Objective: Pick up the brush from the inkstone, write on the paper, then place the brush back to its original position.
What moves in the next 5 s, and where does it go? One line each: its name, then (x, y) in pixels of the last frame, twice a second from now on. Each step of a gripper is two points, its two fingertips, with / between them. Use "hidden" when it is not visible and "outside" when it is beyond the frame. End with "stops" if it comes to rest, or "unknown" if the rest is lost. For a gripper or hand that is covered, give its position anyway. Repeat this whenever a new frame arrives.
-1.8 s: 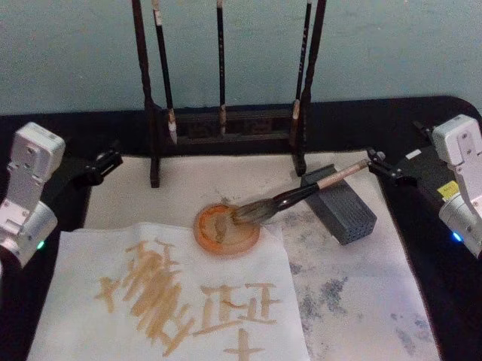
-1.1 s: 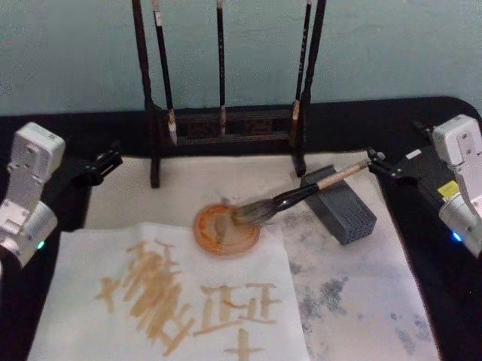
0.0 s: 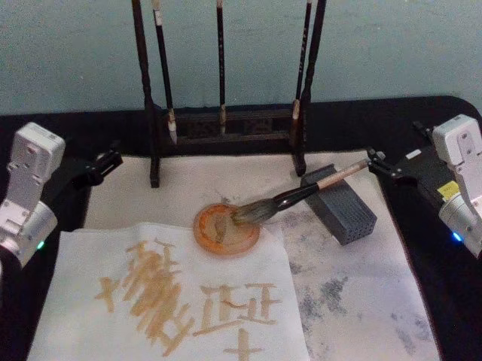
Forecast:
robot's right gripper: (371, 153)/(415, 129) (371, 152)/(415, 128) (387, 137)/(429, 130) (401, 147)/(424, 162) (398, 149)/(410, 176) (374, 143)/(383, 172) (366, 141)/(374, 169) (361, 136)/(370, 163) (362, 136)/(370, 163) (363, 140)/(369, 159) (366, 147)/(368, 154)

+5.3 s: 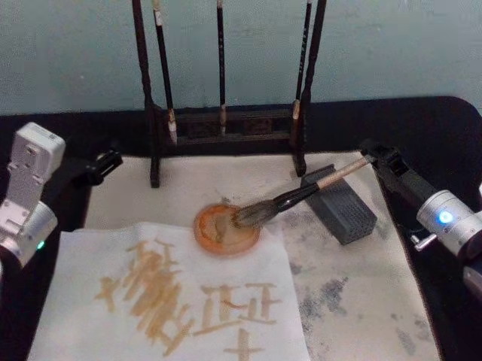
large calligraphy brush: (300, 193) (306, 171) (280, 174) (233, 194) (213, 221) (231, 238) (238, 225) (245, 212) (252, 199) (231, 221) (234, 220)
robot's right gripper: (366, 148)/(368, 153) (374, 122)/(374, 127) (333, 96)/(335, 98) (261, 104)/(265, 101) (223, 135)/(228, 130) (244, 153)/(249, 148) (260, 167)/(265, 162) (290, 152)/(296, 147) (273, 116)/(278, 112) (239, 137)/(244, 134) (252, 153)/(257, 150)

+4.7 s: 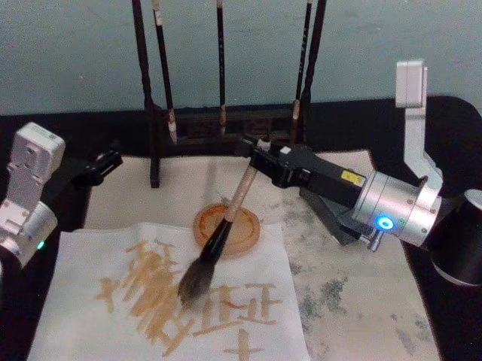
large calligraphy brush: (222, 230) (242, 213) (262, 196) (241, 196) (213, 222) (221, 237) (246, 230) (254, 187) (265, 162) (275, 171) (285, 180)
robot's right gripper: (242, 147)/(247, 144) (264, 154)/(269, 150) (298, 123)/(304, 119) (265, 111)/(271, 107) (222, 144)/(228, 140) (234, 159)/(240, 155) (263, 157)/(269, 152) (294, 105)/(299, 104) (328, 86)/(330, 89) (353, 103)/(352, 109) (354, 125)/(354, 131)

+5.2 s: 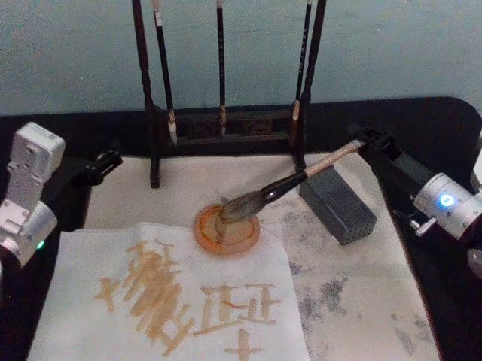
robot's right gripper: (352, 133)/(352, 139) (351, 141)/(352, 147) (349, 144)/(350, 149) (348, 146)/(349, 151) (348, 145)/(349, 151) (346, 138)/(349, 156) (346, 133)/(350, 162) (355, 138)/(360, 168) (372, 142)/(385, 167) (355, 127)/(398, 125) (333, 131)/(379, 117)

